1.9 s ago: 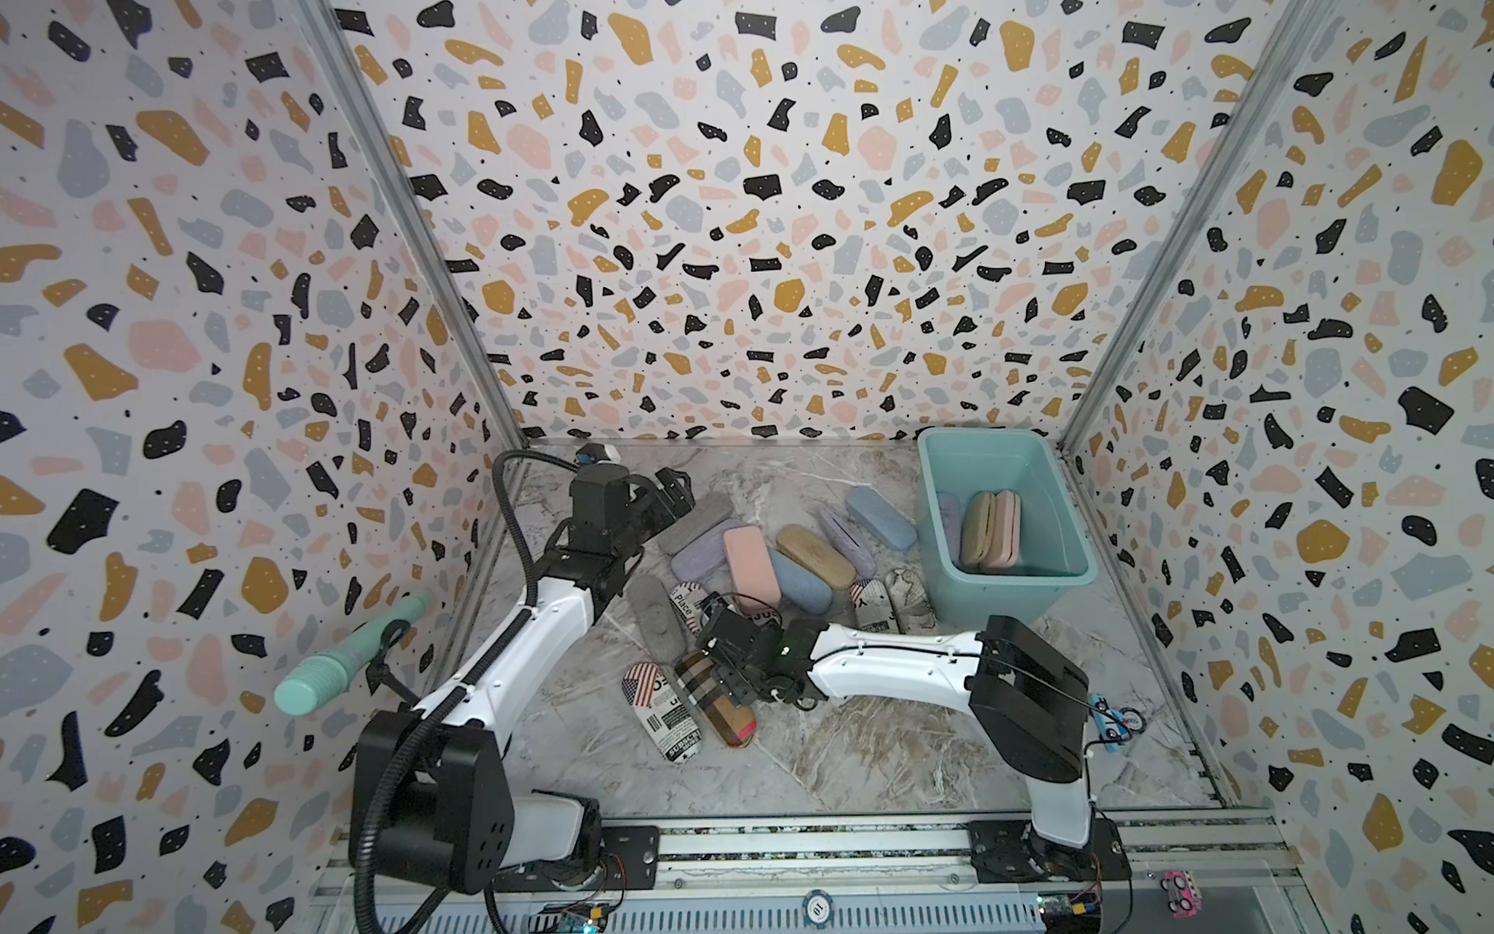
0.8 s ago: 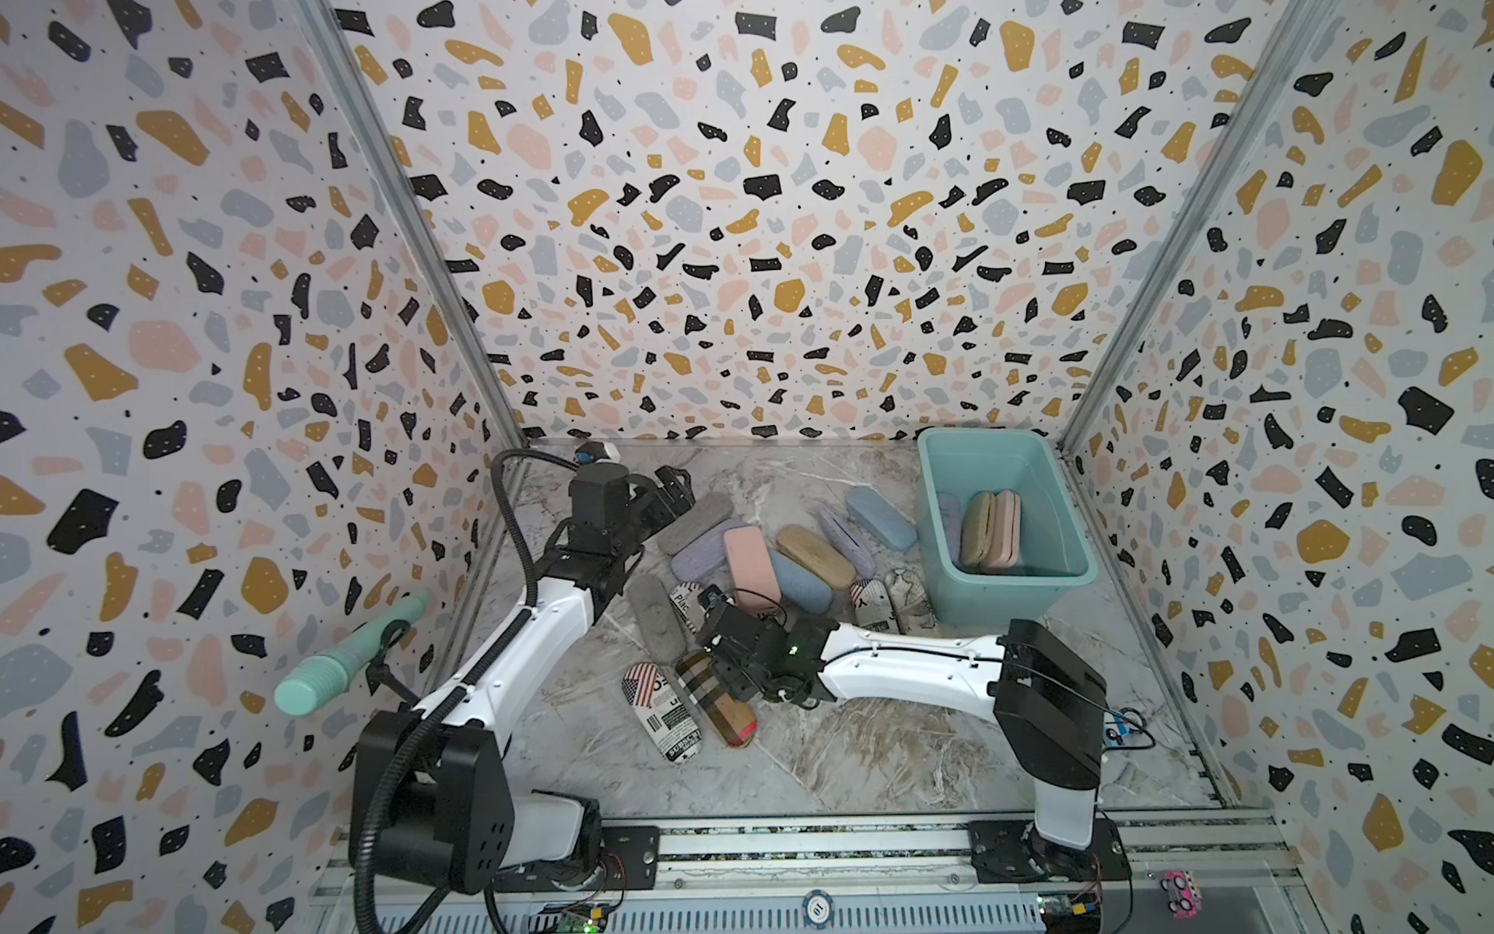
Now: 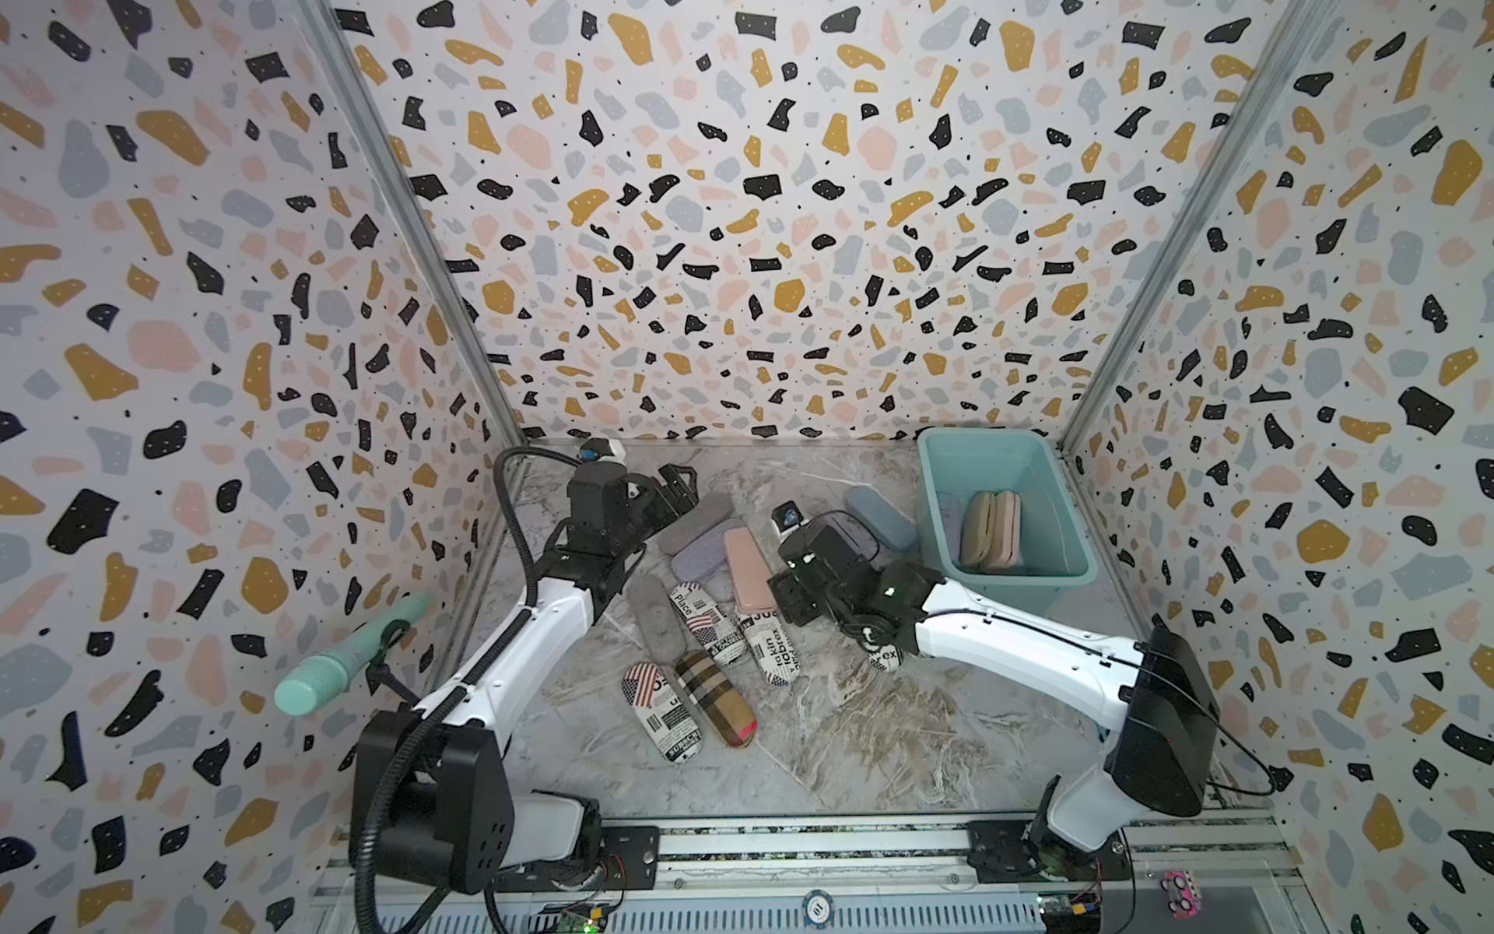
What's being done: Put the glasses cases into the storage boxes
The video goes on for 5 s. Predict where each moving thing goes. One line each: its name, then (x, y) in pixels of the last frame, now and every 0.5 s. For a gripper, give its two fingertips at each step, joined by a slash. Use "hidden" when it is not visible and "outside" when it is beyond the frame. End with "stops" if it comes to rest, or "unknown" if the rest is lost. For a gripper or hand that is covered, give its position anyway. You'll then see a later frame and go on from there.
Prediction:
grey rectangular glasses case: (784, 567) (903, 500) (985, 471) (1000, 496) (997, 510) stops
robot's left gripper: (651, 501)/(694, 473) (705, 511)/(744, 490) (715, 514)/(754, 495) (716, 514)/(755, 495) (714, 513)/(754, 495) (714, 512)/(754, 495) (711, 514)/(753, 497) (668, 512)/(716, 488) (614, 516)/(662, 483) (629, 516)/(674, 485) (636, 512)/(679, 482)
robot's right gripper: (777, 581)/(816, 560) (888, 497)/(931, 489) (992, 482)/(1036, 484) (987, 520)/(1027, 521) (983, 518)/(1023, 519) (978, 514)/(1025, 517) (964, 466)/(1015, 467) (843, 487)/(890, 475) (746, 603)/(790, 580) (732, 570)/(777, 554) (723, 577)/(765, 561)

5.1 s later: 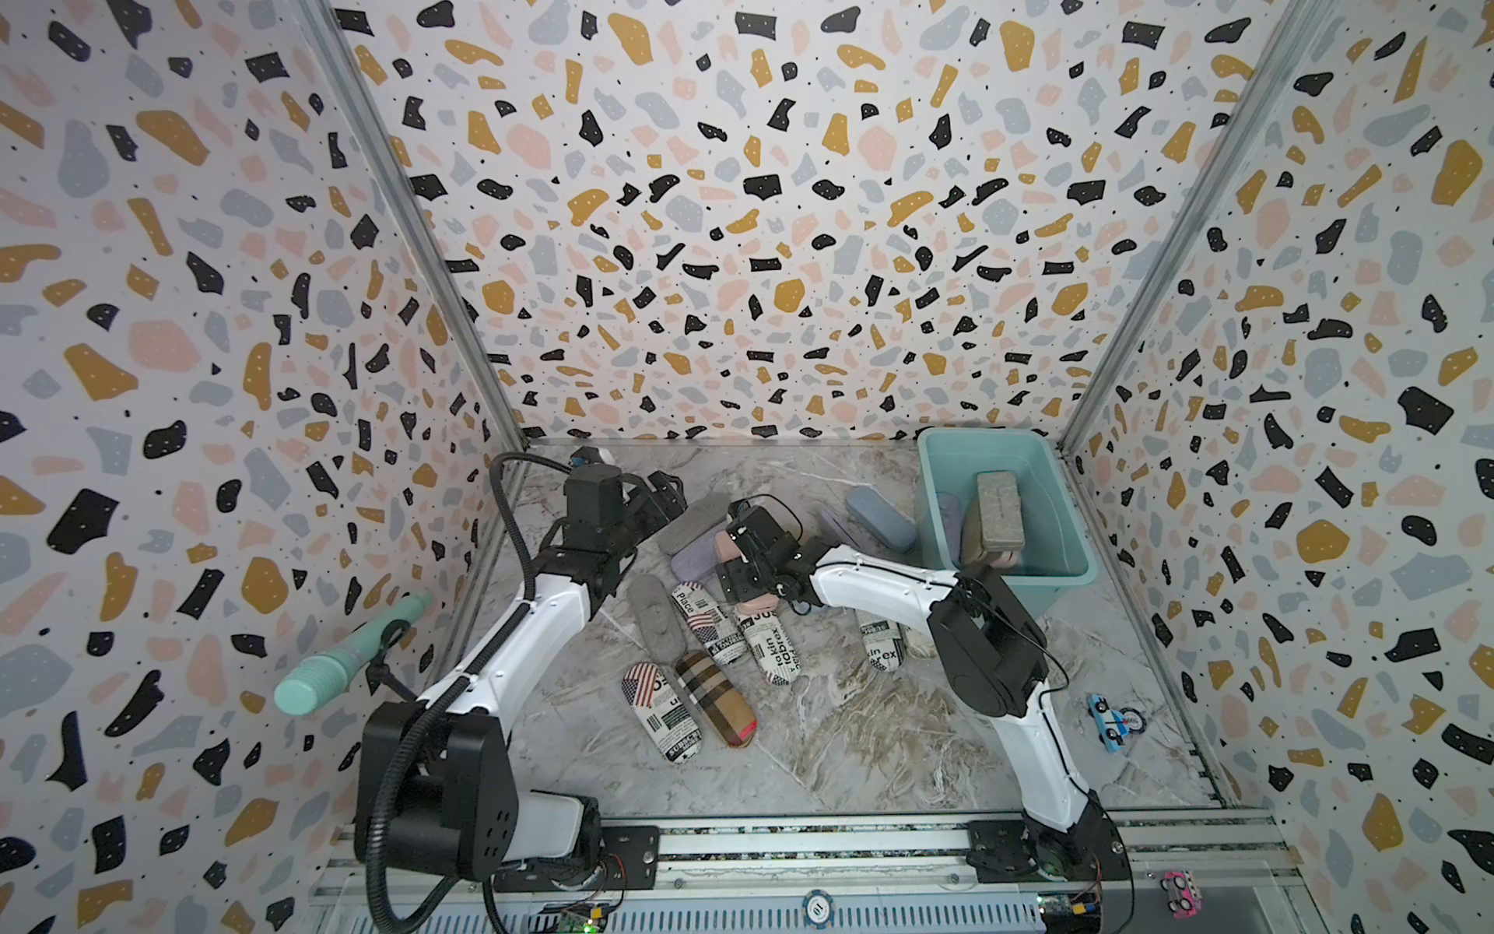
pink glasses case: (747, 572) (745, 573) (747, 555) (839, 493) (933, 476) (974, 499) (957, 505) (956, 510) stops
robot's left gripper: (636, 512)/(679, 482) (637, 510)/(679, 481) (642, 505)/(683, 476) (668, 494)/(705, 470) (727, 501)/(764, 487) (730, 508)/(767, 494) (730, 512)/(768, 497) (730, 512)/(768, 498) (704, 513)/(749, 496) (639, 508)/(681, 478) (647, 508)/(687, 478)
robot's right gripper: (723, 578)/(765, 562) (727, 581)/(764, 565) (732, 572)/(771, 555) (804, 521)/(846, 509) (963, 473)/(1007, 479) (953, 501)/(991, 507) (931, 500)/(969, 506) (937, 476)/(979, 483) (892, 468)/(935, 465) (765, 575)/(804, 553) (745, 635)/(781, 613)

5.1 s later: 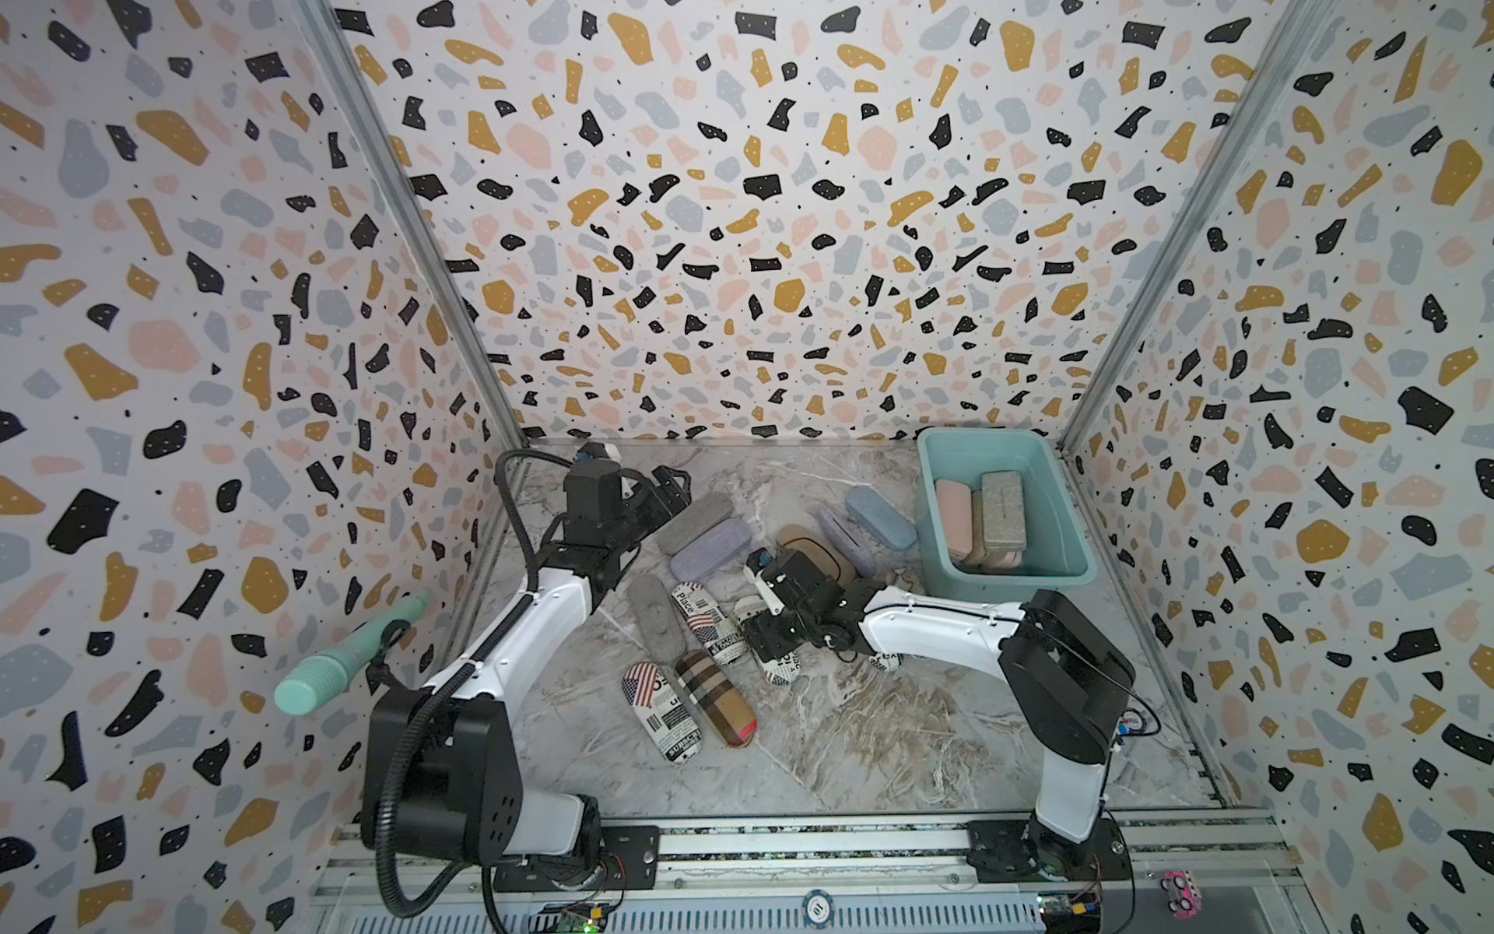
newspaper-print glasses case: (766, 640) (766, 640) (764, 638) (767, 636) (770, 621) (790, 581) (817, 532) (926, 479) (977, 484) (971, 500) (967, 504)
robot's left gripper: (649, 507)/(688, 477) (654, 509)/(691, 479) (655, 507)/(692, 478) (656, 508)/(693, 479) (657, 508)/(694, 479) (658, 507)/(694, 478) (666, 503)/(702, 477) (707, 508)/(744, 489) stops
robot's right gripper: (745, 639)/(779, 618) (754, 654)/(788, 633) (759, 657)/(792, 636) (761, 653)/(792, 634) (766, 642)/(797, 623) (774, 622)/(806, 604) (807, 552)/(842, 539) (902, 478)/(940, 474) (971, 488)/(1007, 494) (949, 499)/(985, 505) (950, 482)/(989, 488)

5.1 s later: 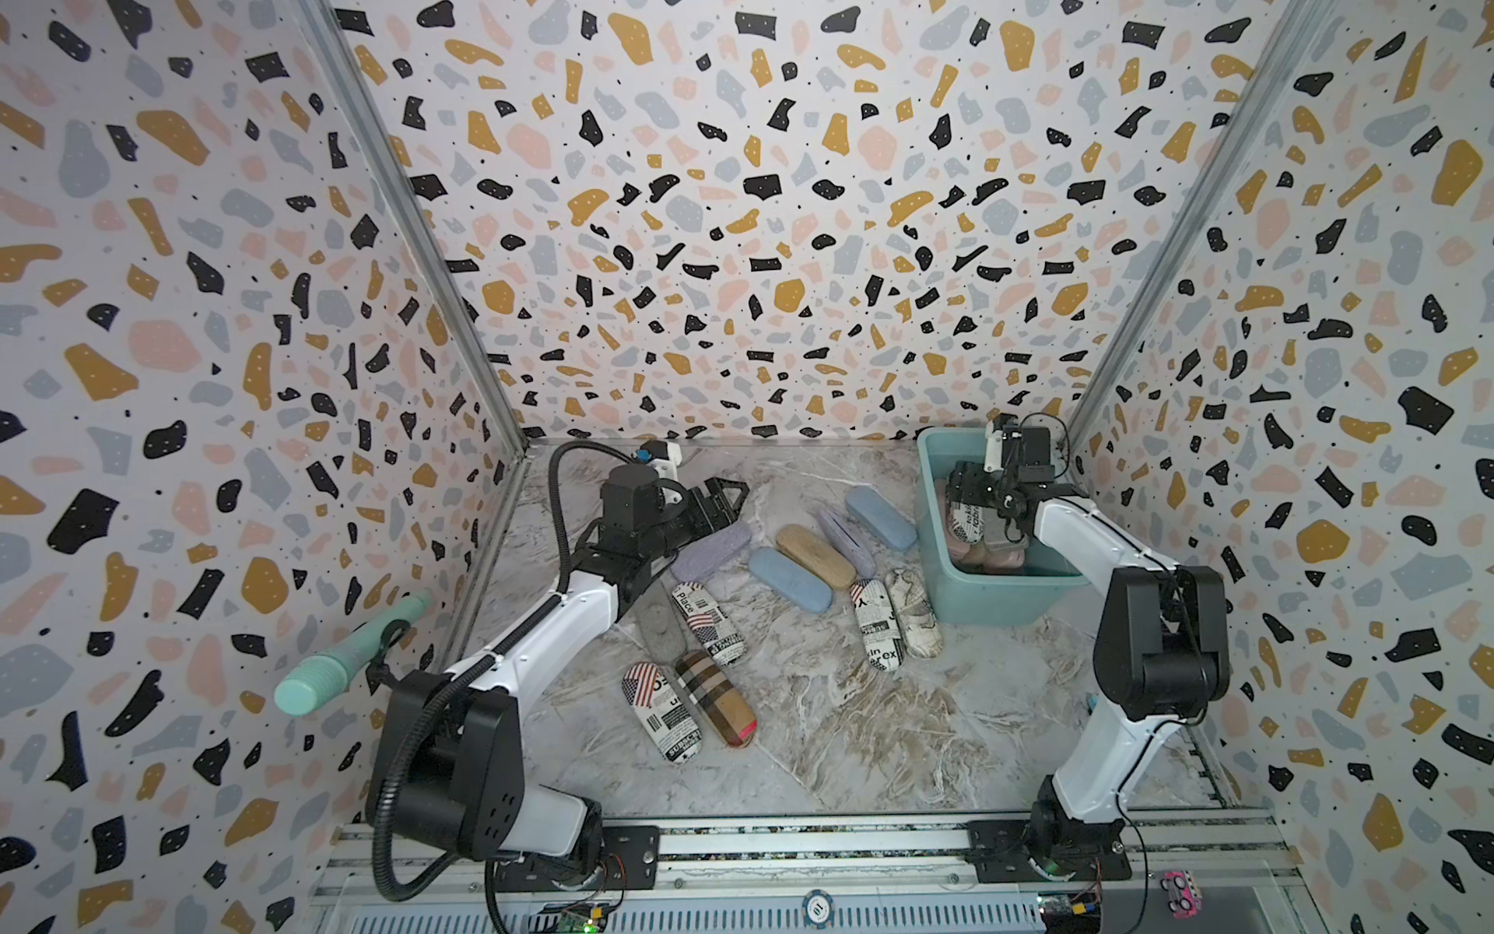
robot's left gripper: (711, 506)/(748, 489) (693, 504)/(734, 486) (633, 496)/(682, 466) (634, 477)/(669, 438) (677, 495)/(702, 460) stops
robot's right gripper: (950, 476)/(990, 483) (919, 469)/(962, 470) (821, 534)/(862, 517) (774, 620)/(812, 595) (801, 593)/(837, 571) (787, 578)/(820, 559) (762, 605)/(793, 585) (754, 598)/(789, 576) (757, 603)/(786, 584) (762, 606)/(791, 587) (763, 578)/(793, 560)

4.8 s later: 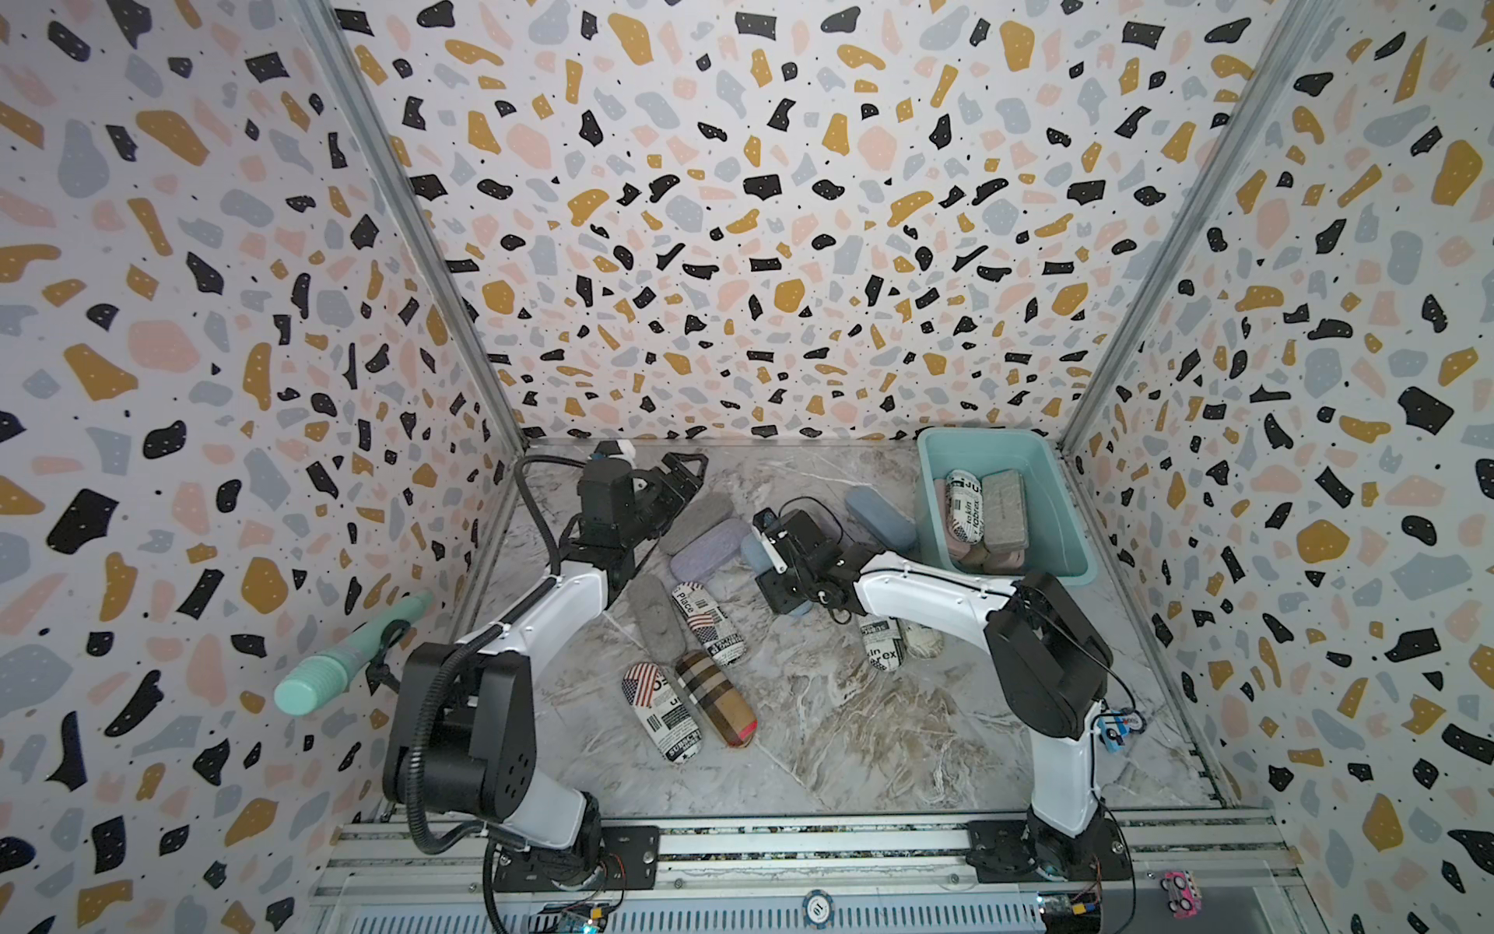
blue glasses case: (773, 574) (801, 527) (927, 449) (977, 464) (954, 493) stops
robot's left gripper: (682, 493)/(707, 460) (684, 493)/(712, 458) (784, 505)/(818, 486) (788, 513)/(824, 497) (787, 518)/(824, 502) (787, 519)/(824, 503) (778, 518)/(817, 502) (700, 483)/(737, 455) (708, 489)/(741, 459) (719, 494)/(752, 465) (720, 496)/(754, 467)
robot's right gripper: (762, 588)/(793, 569) (784, 548)/(816, 532) (916, 461)/(953, 459) (958, 474)/(990, 479) (929, 485)/(960, 491) (929, 478)/(961, 485) (909, 471)/(944, 474) (810, 567)/(843, 553) (847, 614)/(882, 604) (860, 629)/(896, 618) (858, 644)/(894, 630)

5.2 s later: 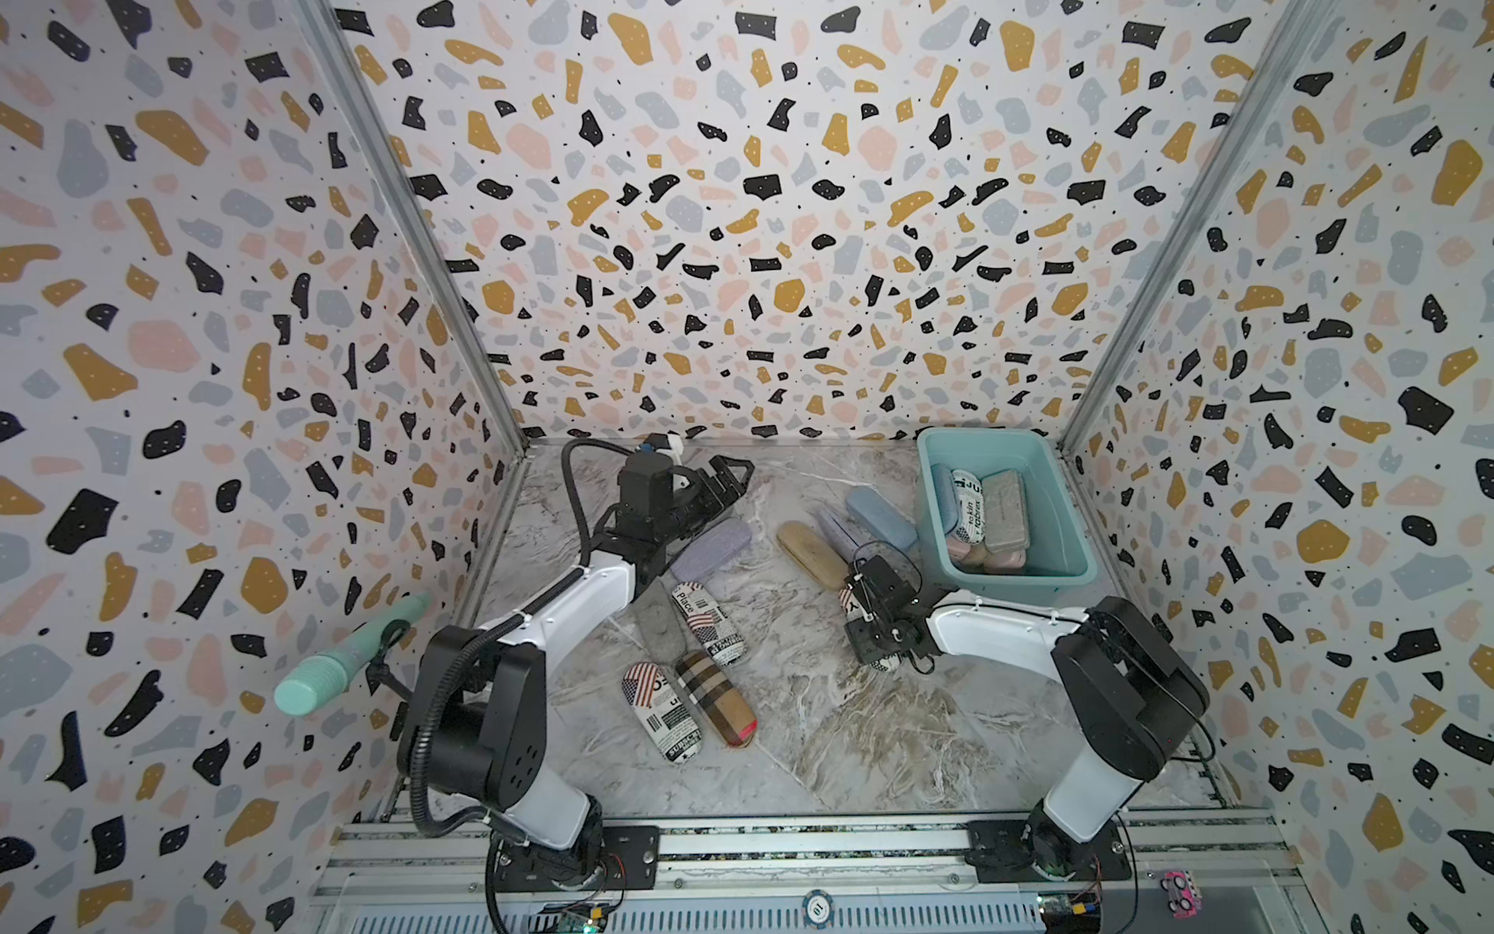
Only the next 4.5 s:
flag and newspaper-print glasses case: (868, 626) (871, 626) (866, 616) (847, 556) (955, 453) (990, 462) (983, 493) (983, 495) hidden (983, 495)
robot's left gripper: (720, 496)/(754, 467) (720, 496)/(754, 467) (724, 498)/(758, 469) (747, 505)/(782, 479) (788, 497)/(819, 480) (808, 510)/(839, 495) (808, 514)/(840, 499) (808, 515)/(840, 500) (791, 514)/(828, 500) (712, 489)/(748, 462)
robot's right gripper: (858, 642)/(891, 629) (859, 643)/(891, 630) (854, 630)/(887, 617) (840, 574)/(874, 563) (934, 471)/(970, 471) (972, 476)/(1006, 483) (971, 485)/(1009, 493) (976, 464)/(1018, 473) (913, 468)/(955, 468) (832, 523)/(872, 510)

